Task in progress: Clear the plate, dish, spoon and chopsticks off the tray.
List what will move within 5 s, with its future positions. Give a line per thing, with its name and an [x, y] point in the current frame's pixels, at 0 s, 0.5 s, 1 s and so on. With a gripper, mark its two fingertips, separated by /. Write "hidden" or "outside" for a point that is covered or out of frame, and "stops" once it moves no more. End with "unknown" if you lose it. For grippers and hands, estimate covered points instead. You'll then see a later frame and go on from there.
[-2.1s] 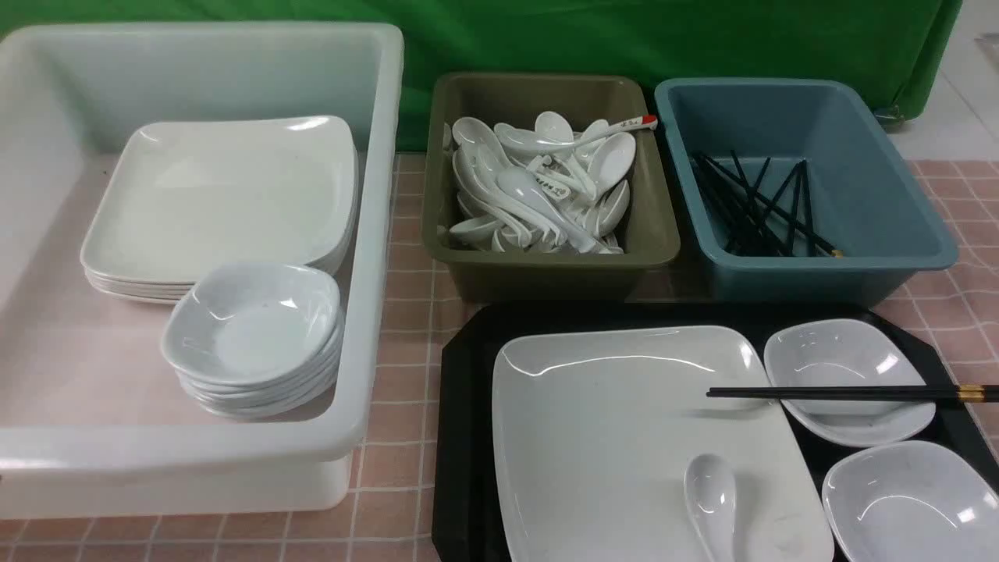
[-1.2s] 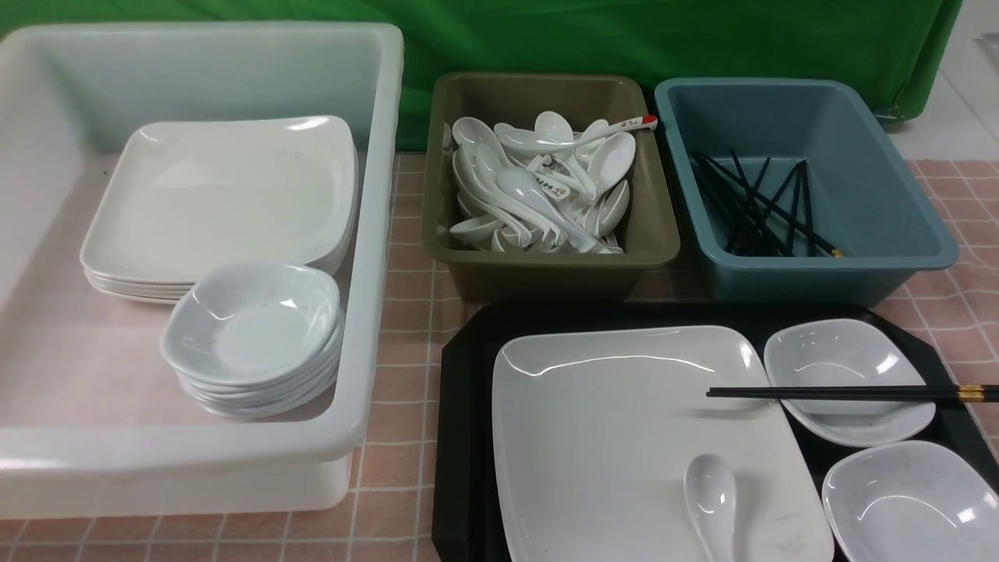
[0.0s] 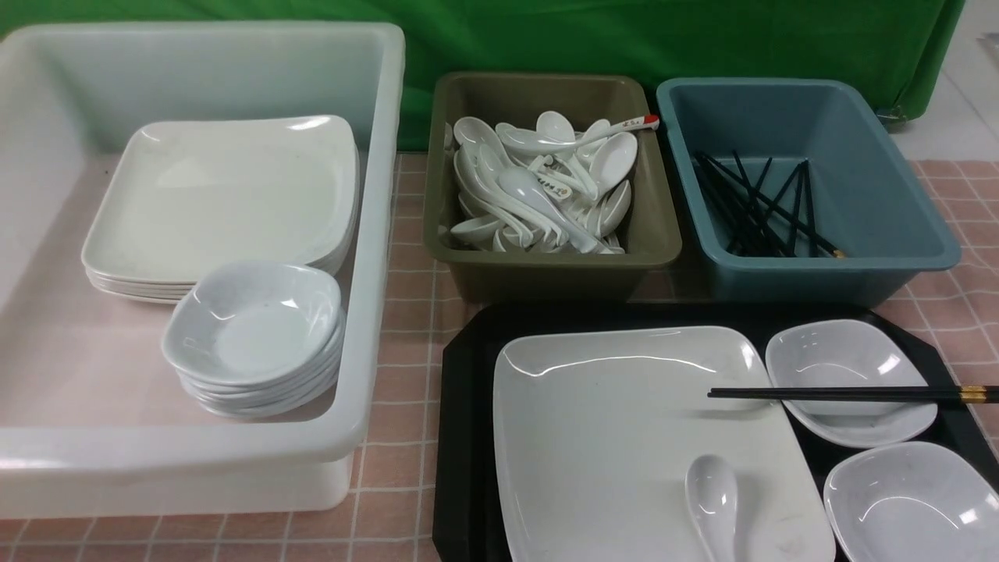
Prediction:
black chopsticks with gold bands: [855, 393] [855, 393] [855, 393] [855, 393] [855, 393] [856, 392] [858, 388] [834, 292] [788, 116] [815, 142] [752, 205]
robot's right gripper: outside outside [924, 323]/[936, 314] [876, 375]/[888, 328] [872, 380]/[874, 332] [860, 376]/[859, 329] [869, 374]/[868, 359] [839, 342]/[841, 325] [791, 70]/[810, 62] [816, 110]/[833, 111] [786, 147]/[834, 153]

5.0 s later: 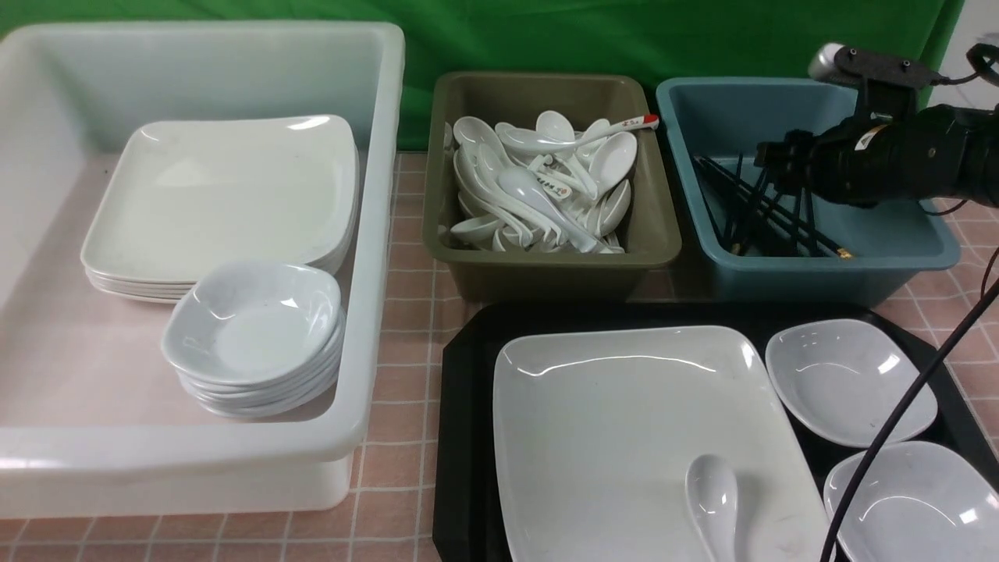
white soup spoon: [713, 515] [713, 515] [714, 516] [716, 521] [687, 490] [649, 450] [594, 304] [547, 183] [537, 165] stops
robot's right gripper: [786, 147]/[834, 153] [913, 171]/[918, 170] [758, 498]/[792, 488] [656, 535]/[719, 518] [655, 522]/[694, 513] [629, 421]/[653, 416] [578, 81]/[600, 81] [564, 116]/[604, 116] outside outside outside

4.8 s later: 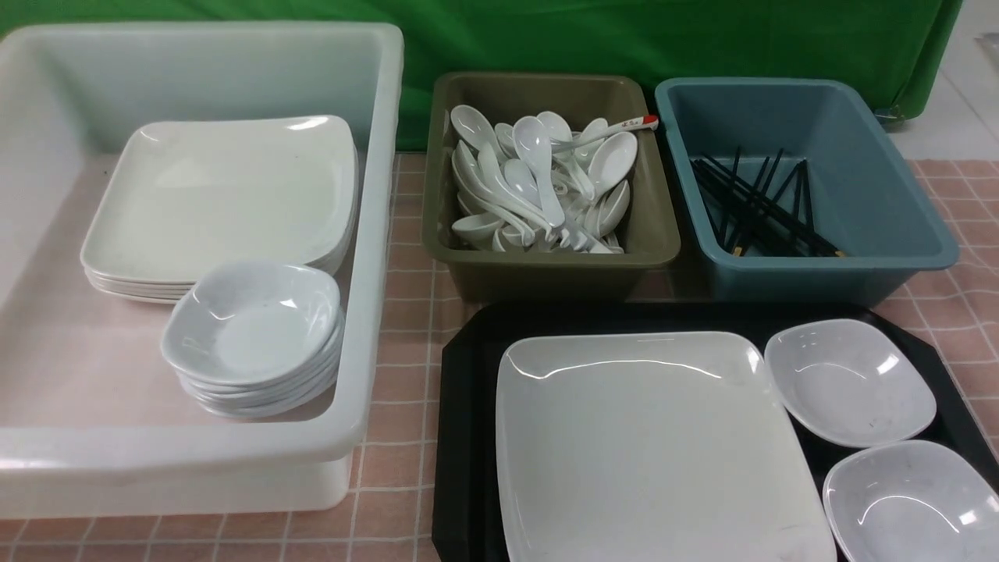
small white dish: [915, 509] [915, 509] [915, 509] [949, 519] [928, 482] [506, 291] [266, 261] [252, 304] [253, 317] stops
robot's right gripper: outside outside/[925, 546] [838, 560]/[885, 515] outside/[903, 549] [949, 490]/[958, 482] [545, 180]/[552, 171] [266, 239]/[268, 227] [280, 280]/[286, 242] [322, 204]/[334, 162] outside [884, 371]/[910, 346]

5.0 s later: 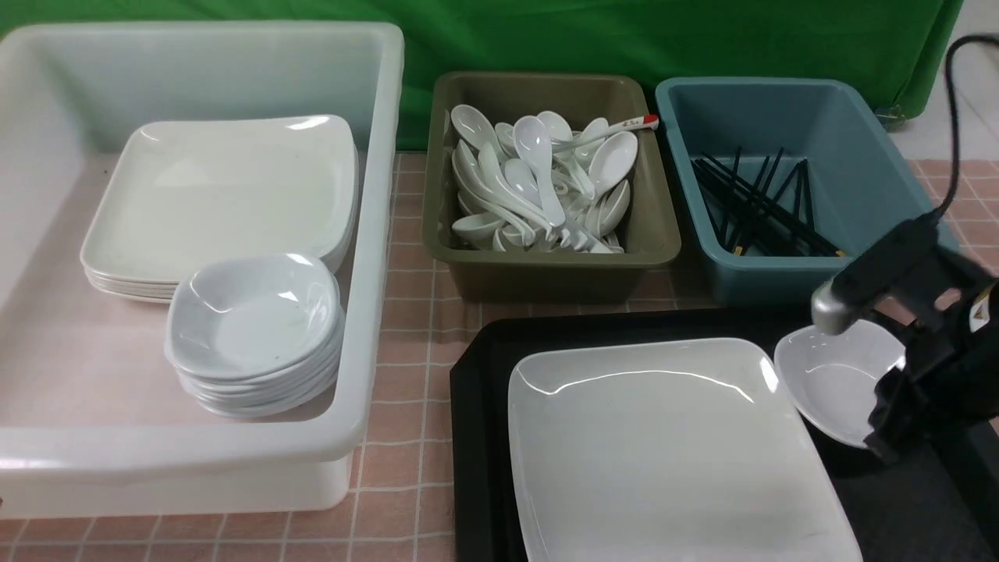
small white dish: [860, 382] [876, 378] [891, 373] [823, 309] [378, 234] [232, 278] [243, 307] stops
large white square plate: [674, 467] [682, 463] [690, 460] stops
robot's left gripper: outside outside outside outside outside outside outside outside/[6, 466] outside [208, 332]/[208, 331] outside
robot's right gripper: [884, 371]/[910, 346] [847, 419]/[868, 372] [849, 383]/[855, 368] [849, 315]/[855, 306] [396, 196]/[401, 183] [239, 269]/[241, 257] [235, 280]/[245, 230] [496, 100]/[499, 95] outside outside outside

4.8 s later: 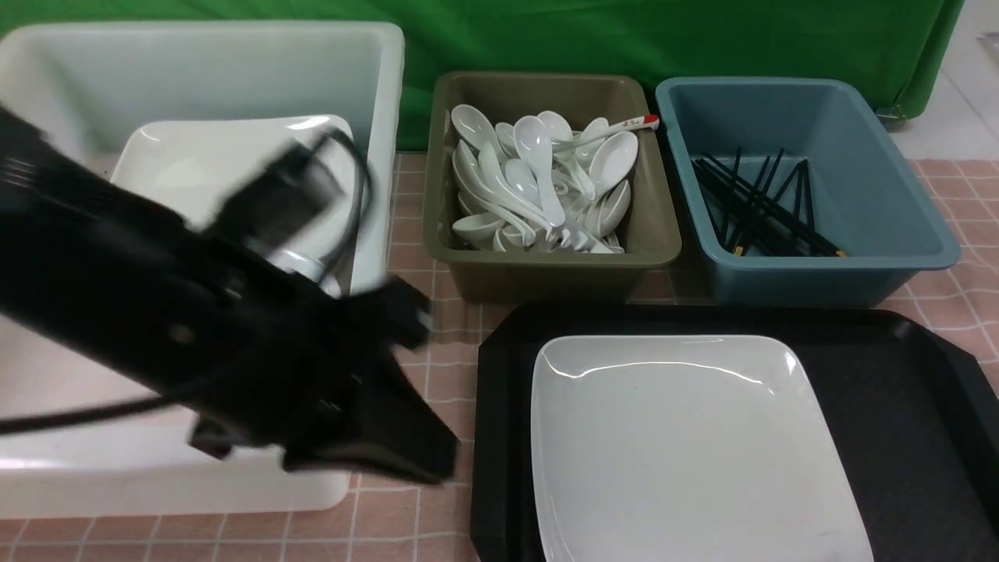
large white square plate: [692, 459] [699, 456] [706, 453] [713, 450] [739, 448] [765, 446] [740, 354] [680, 201] [357, 48] [153, 93] [195, 151]
robot's left gripper: [424, 451]/[425, 451] outside outside outside/[654, 550] [611, 522]/[678, 504] [635, 512]/[653, 505] [658, 508]/[665, 506] [624, 383]/[631, 381] [45, 49]/[50, 43] [26, 144]/[29, 139] [81, 207]/[84, 204]

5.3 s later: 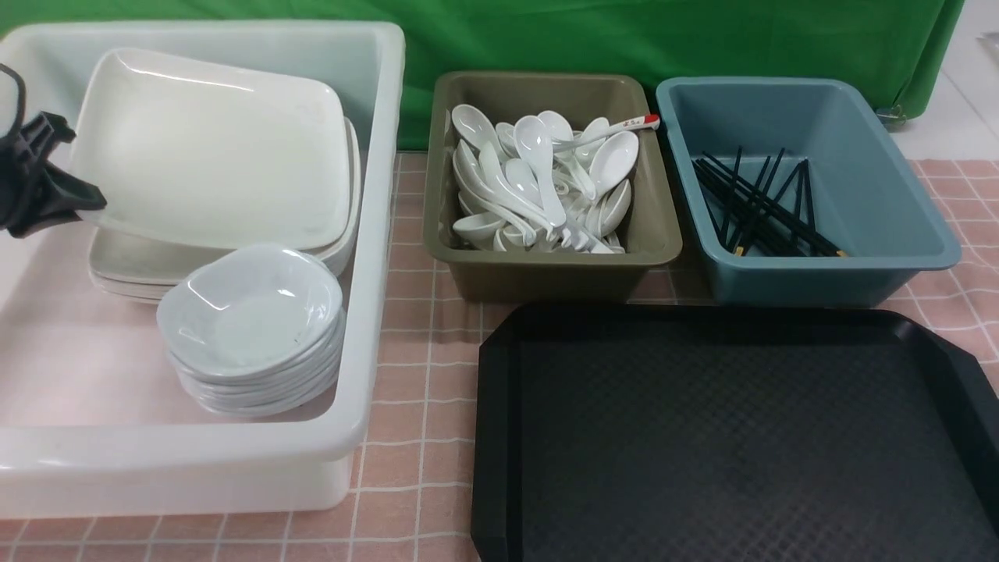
large white square plate: [211, 151] [216, 166] [221, 182] [225, 194] stops
robot's left gripper: [91, 206]/[94, 202] [58, 246]/[96, 223] [41, 231]/[50, 226] [106, 210]/[106, 210] [136, 145]/[136, 144] [142, 158]/[143, 158] [147, 181]/[148, 181] [113, 187]/[114, 187] [39, 221]/[41, 221] [53, 382]/[55, 381] outside

